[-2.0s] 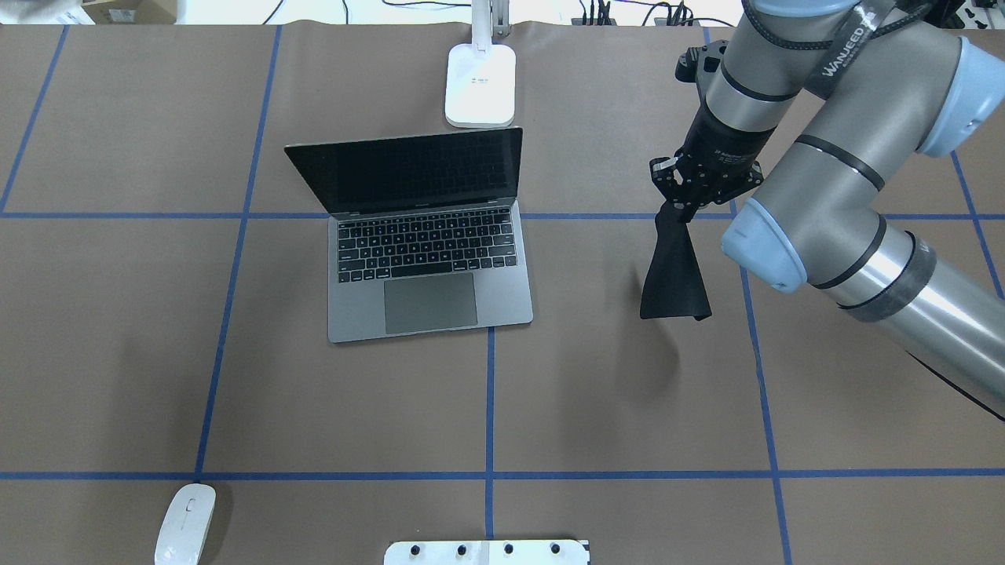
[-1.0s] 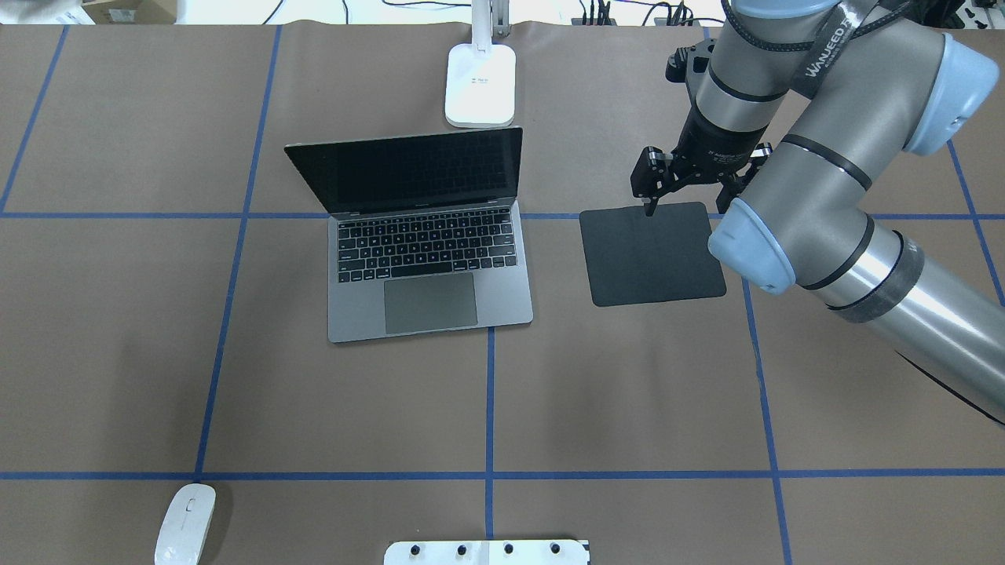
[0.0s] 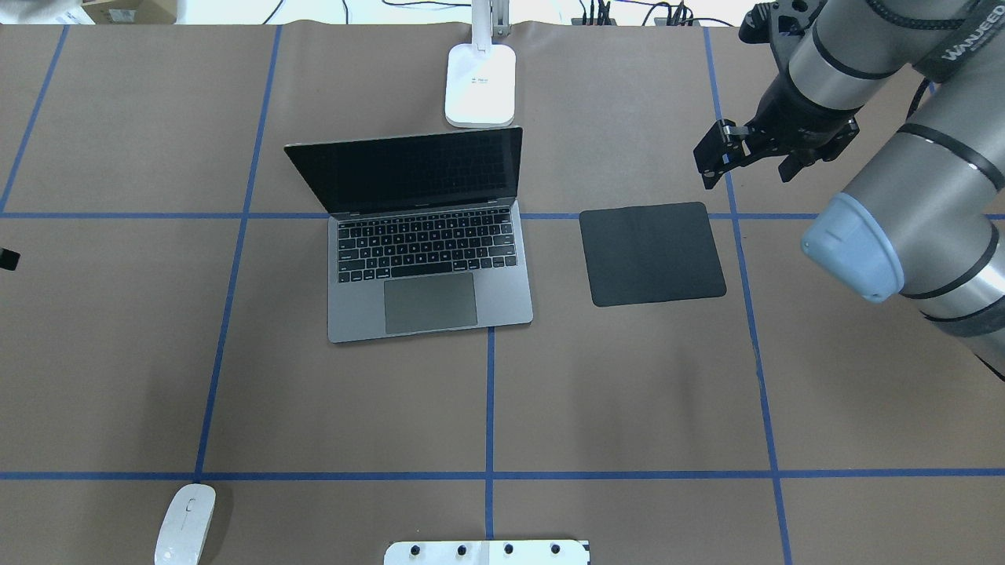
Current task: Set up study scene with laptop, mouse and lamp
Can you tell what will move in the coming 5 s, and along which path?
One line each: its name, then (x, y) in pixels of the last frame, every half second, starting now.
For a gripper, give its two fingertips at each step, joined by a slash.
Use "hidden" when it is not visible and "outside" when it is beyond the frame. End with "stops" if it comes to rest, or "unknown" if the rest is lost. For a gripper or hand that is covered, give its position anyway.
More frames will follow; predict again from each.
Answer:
robot's left gripper: outside/(11, 262) (18, 298)/(79, 298) (36, 351)/(97, 354) (81, 413)/(141, 420) (116, 453)/(178, 459) (134, 494)/(194, 507) (146, 512)/(206, 528) (157, 517)/(214, 533) (156, 521)/(212, 536) (169, 526)/(222, 539) (181, 529)/(231, 540)
robot's right gripper: (708, 184)/(778, 177) (724, 175)/(794, 169) (726, 177)/(796, 172) (727, 178)/(798, 173) (729, 179)/(799, 174) stops

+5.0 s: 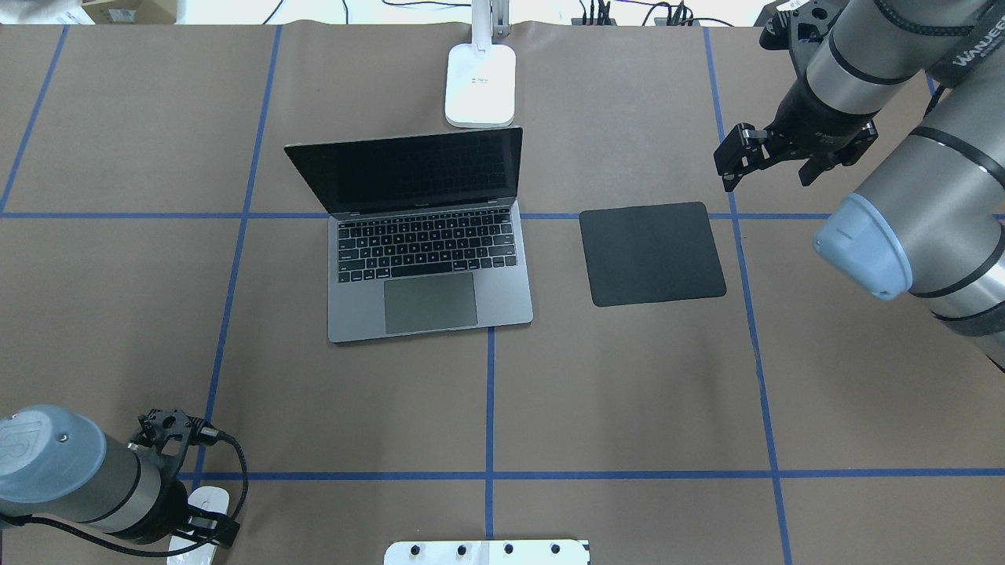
white computer mouse: (198, 529) (203, 530) (205, 528) (209, 521) (214, 514) (246, 474) (293, 416) (340, 358) (392, 308) (435, 288) (479, 272)
robot's left gripper: (181, 529)/(231, 540) (186, 531)/(227, 541) (189, 531)/(228, 540) (193, 531)/(232, 540) (201, 519)/(239, 528) (230, 468)/(270, 475) (289, 401)/(331, 408) (328, 350)/(369, 356) (372, 309)/(414, 314) (426, 284)/(469, 288) (475, 264)/(519, 268)

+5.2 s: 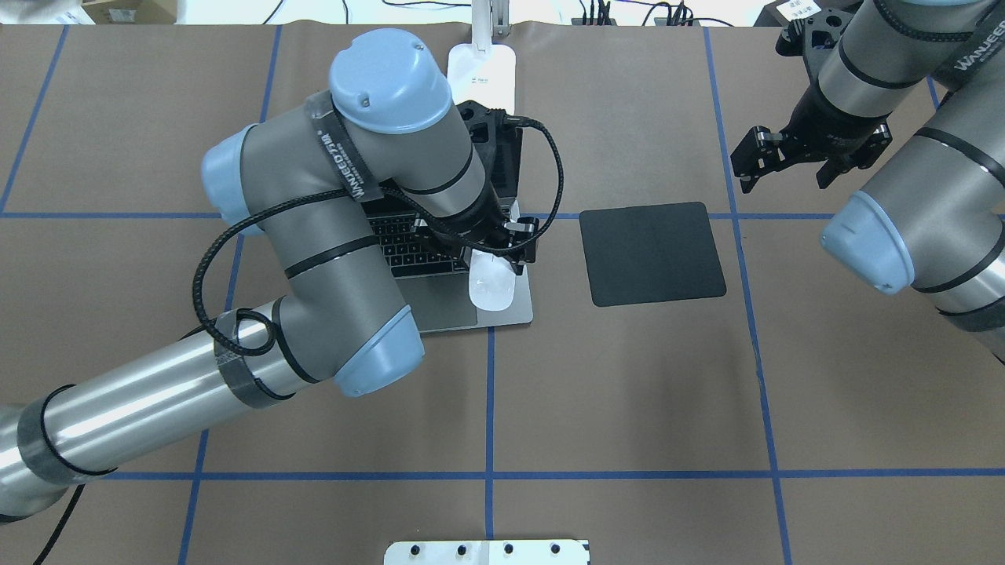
white computer mouse: (493, 267) (550, 252) (583, 259) (602, 263) (614, 261) (623, 252) (624, 246) stops
robot's left gripper: (488, 259)/(532, 262) (529, 247)/(574, 249) (567, 261)/(611, 264) (589, 260)/(633, 262) (603, 261)/(646, 263) (608, 251)/(651, 250) (604, 245)/(645, 242) stops

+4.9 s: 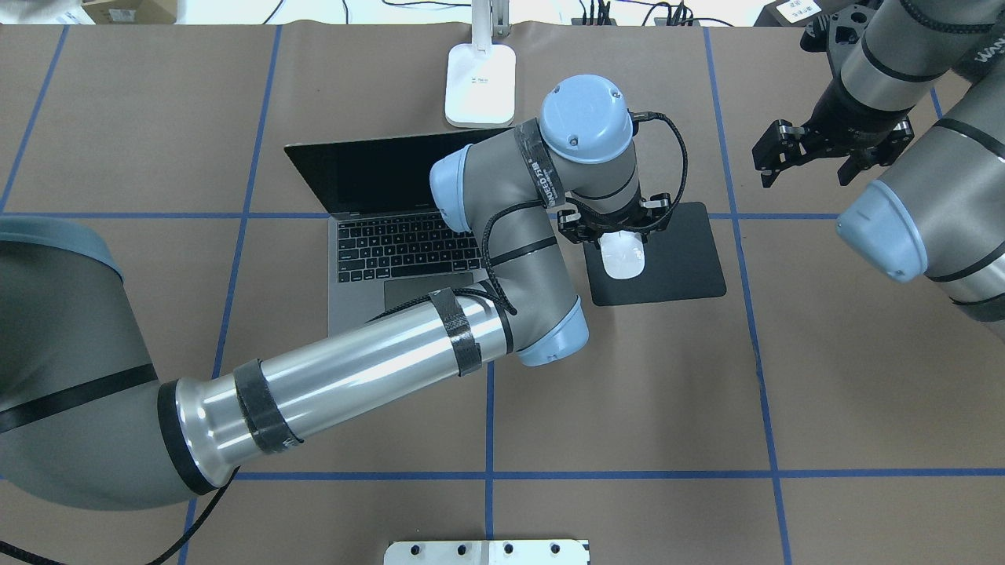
white computer mouse: (620, 243) (624, 243) (628, 243) (645, 241) (665, 238) stops
robot's left gripper: (602, 242)/(642, 237) (605, 247)/(644, 241) (607, 242)/(647, 236) (607, 240)/(652, 233) (608, 240)/(653, 233) (608, 239)/(658, 232) (540, 244)/(604, 242) (405, 244)/(471, 253) (258, 230)/(320, 246) (78, 203)/(135, 224) outside
robot's right gripper: (767, 183)/(838, 180) (768, 183)/(838, 181) (768, 184)/(839, 181) (768, 184)/(839, 181) (769, 183)/(839, 181) (769, 182)/(839, 179) (770, 177)/(841, 175) (784, 162)/(854, 161) (902, 147)/(973, 142) outside outside

